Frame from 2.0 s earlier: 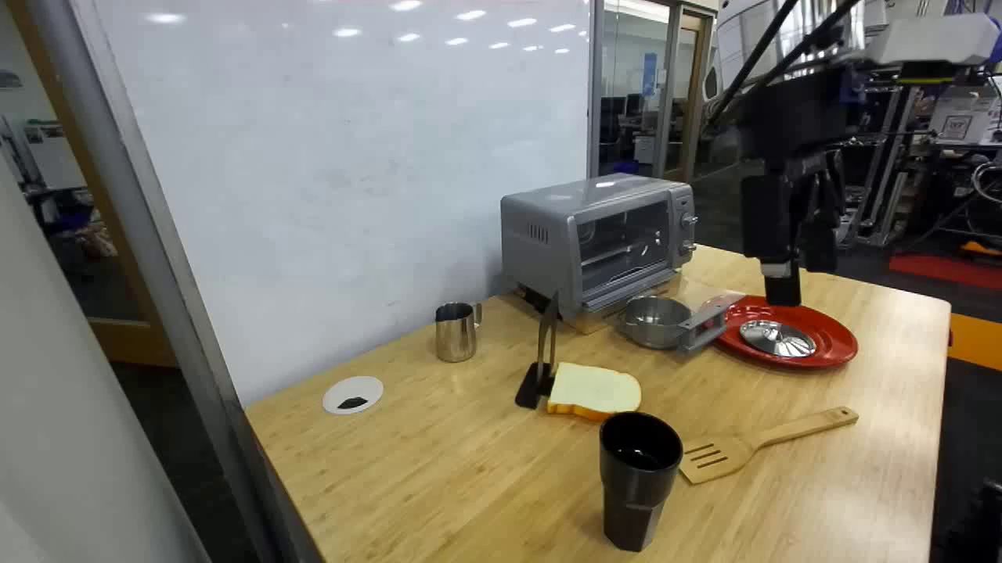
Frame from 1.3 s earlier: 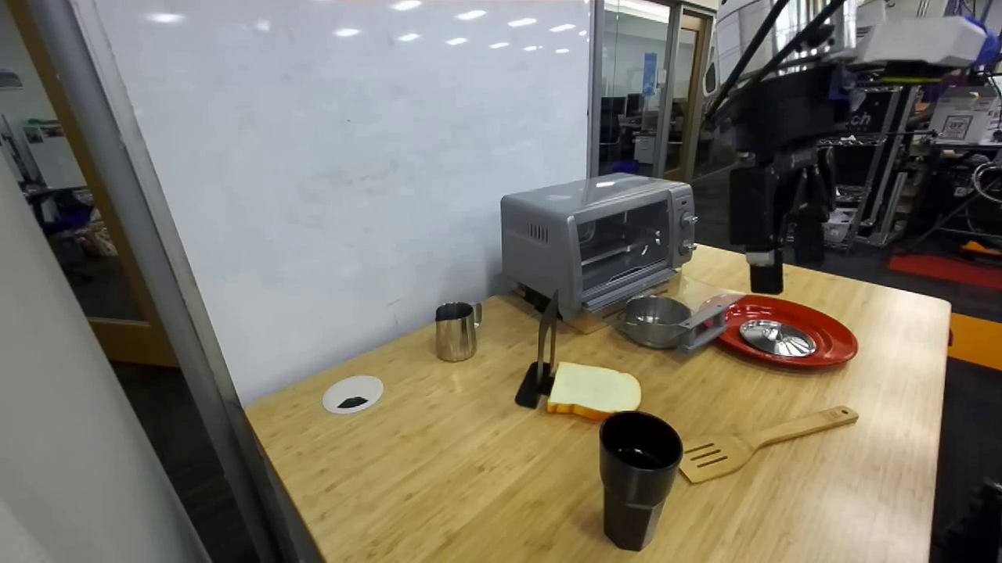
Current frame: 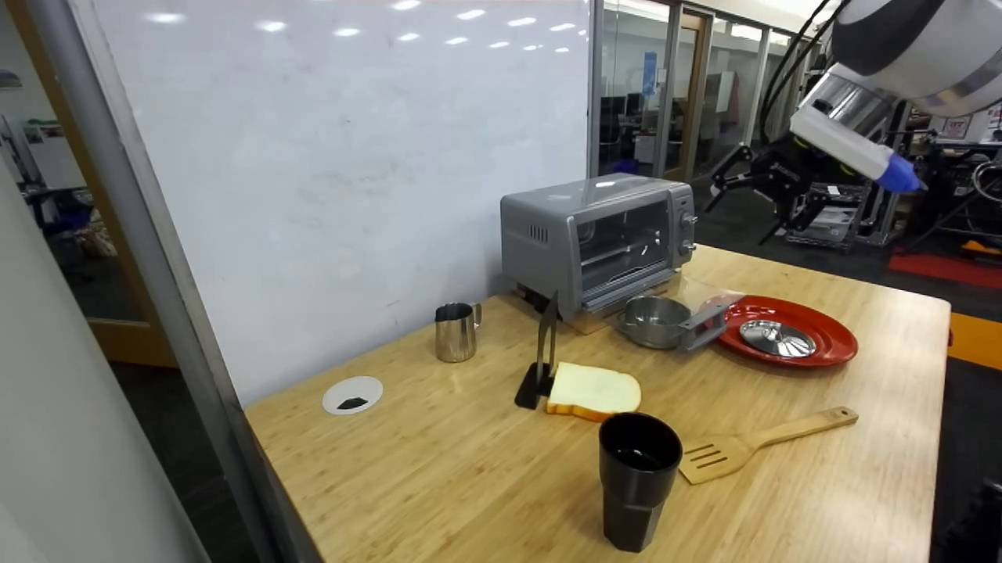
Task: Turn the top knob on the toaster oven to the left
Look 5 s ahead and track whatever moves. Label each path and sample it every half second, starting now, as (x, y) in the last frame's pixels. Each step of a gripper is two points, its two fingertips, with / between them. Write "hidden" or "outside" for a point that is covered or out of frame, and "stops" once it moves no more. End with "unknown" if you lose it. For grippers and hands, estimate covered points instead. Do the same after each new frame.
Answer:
gripper: (757, 242)/(709, 213) (758, 234)/(720, 197) (764, 227)/(728, 192) (755, 229)/(719, 197) (754, 227)/(719, 194) (777, 220)/(748, 183) (790, 232)/(766, 194) (756, 235)/(739, 195) (725, 233)/(710, 193) (719, 235)/(703, 198) (726, 241)/(713, 204)

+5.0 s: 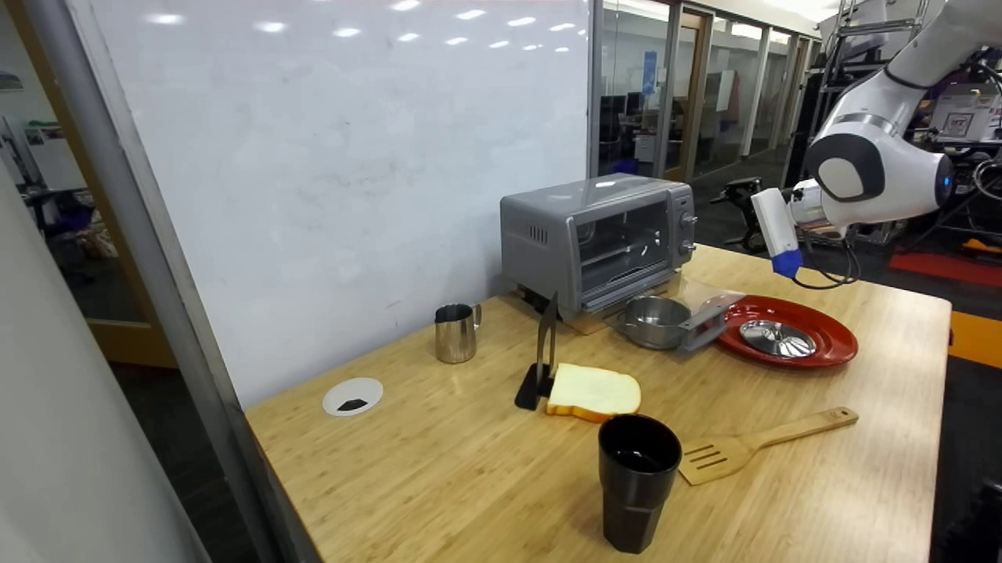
gripper: (726, 241)/(713, 204) (734, 258)/(718, 222) (734, 258)/(718, 222) (724, 241)/(715, 204) (716, 234)/(712, 195) (704, 236)/(703, 196) (695, 233)/(696, 193) (699, 231)/(701, 191) (696, 235)/(697, 196) stops

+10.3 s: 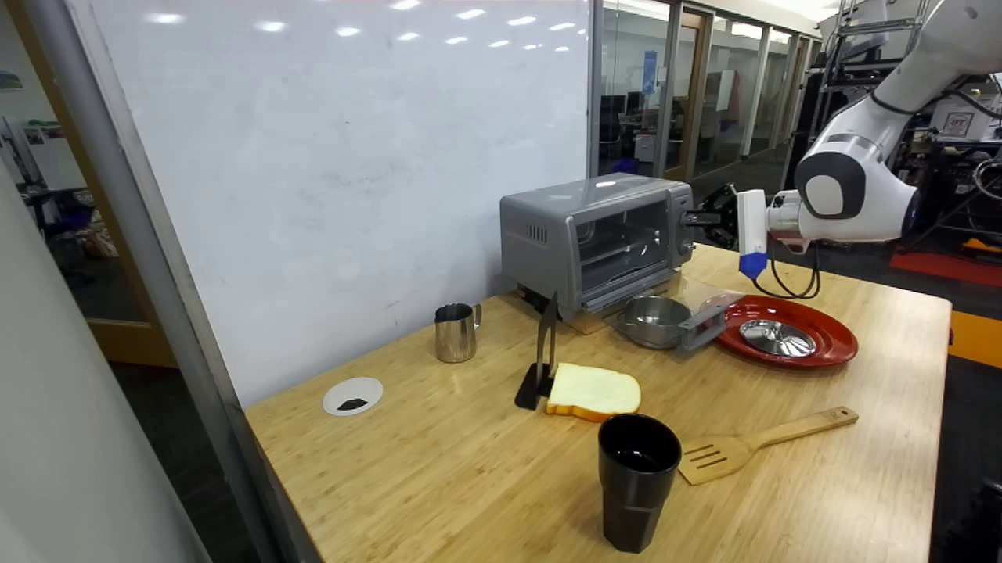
gripper: (690, 224)/(689, 213) (689, 223)/(689, 218) (690, 223)/(689, 219) (691, 223)/(690, 220) (694, 224)/(692, 221) (693, 222)/(691, 220) (692, 220)/(690, 218) (694, 226)/(682, 220) (698, 234)/(681, 222) (716, 252)/(698, 227) (743, 249)/(726, 211)

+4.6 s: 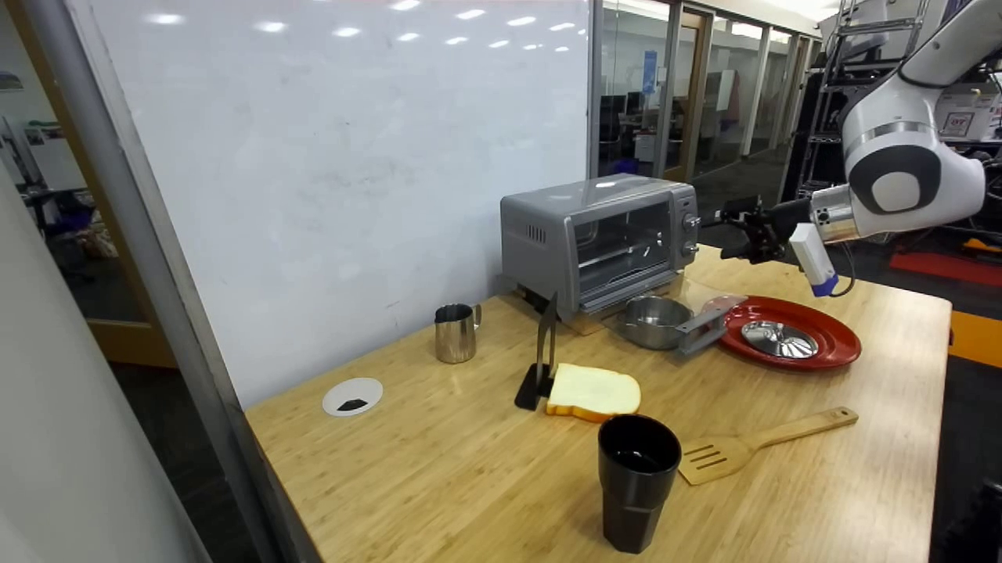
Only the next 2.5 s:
gripper: (721, 254)/(704, 225) (749, 245)/(731, 205) (776, 228)/(758, 181) (815, 255)/(783, 212) (868, 285)/(835, 252) (889, 287)/(873, 271)

